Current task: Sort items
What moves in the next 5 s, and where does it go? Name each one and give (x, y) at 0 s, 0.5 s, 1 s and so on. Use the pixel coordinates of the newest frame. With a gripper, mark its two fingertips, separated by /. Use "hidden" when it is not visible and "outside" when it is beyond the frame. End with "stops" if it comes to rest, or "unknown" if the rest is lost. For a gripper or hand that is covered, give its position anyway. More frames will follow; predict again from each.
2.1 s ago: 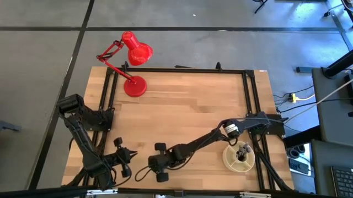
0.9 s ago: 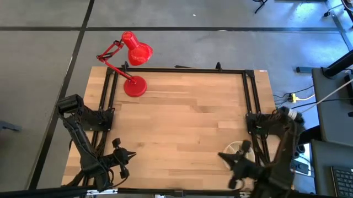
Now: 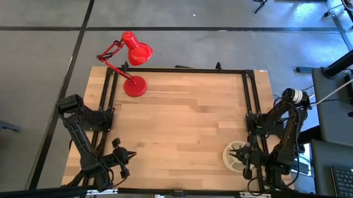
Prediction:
makeup brush: (233, 148) (233, 147) (233, 146) (234, 146) (235, 148) (237, 150) (239, 153) stops
robot's left gripper: (136, 153)/(136, 154) (140, 149)/(140, 150) (147, 145)/(147, 146) (145, 149)/(145, 150) (143, 151)/(144, 151) (144, 150)/(144, 151) (144, 150)/(144, 150) (144, 149)/(144, 150) (154, 130)/(155, 130) (152, 104)/(152, 104) (159, 107)/(159, 107)
robot's right gripper: (229, 154)/(230, 151) (223, 148)/(225, 143) (220, 129)/(223, 126) (221, 136)/(224, 133) (228, 142)/(231, 139) (232, 143)/(234, 141) (229, 142)/(229, 142) (227, 139)/(227, 139) (183, 132)/(183, 131) (195, 122)/(195, 122) (216, 117)/(216, 117)

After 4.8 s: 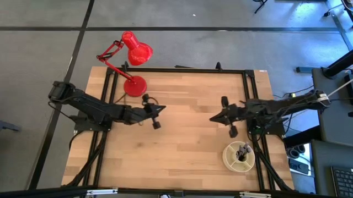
robot's left gripper: (166, 107)/(166, 107) (148, 104)/(148, 104) (140, 100)/(140, 100) (137, 104)/(137, 104) (134, 105)/(134, 105) (137, 113)/(137, 113) (140, 108)/(140, 108) stops
robot's right gripper: (209, 120)/(209, 120) (214, 116)/(214, 115) (216, 116)/(216, 116) (220, 117)/(220, 117) (219, 119)/(219, 119) (219, 114)/(219, 114) stops

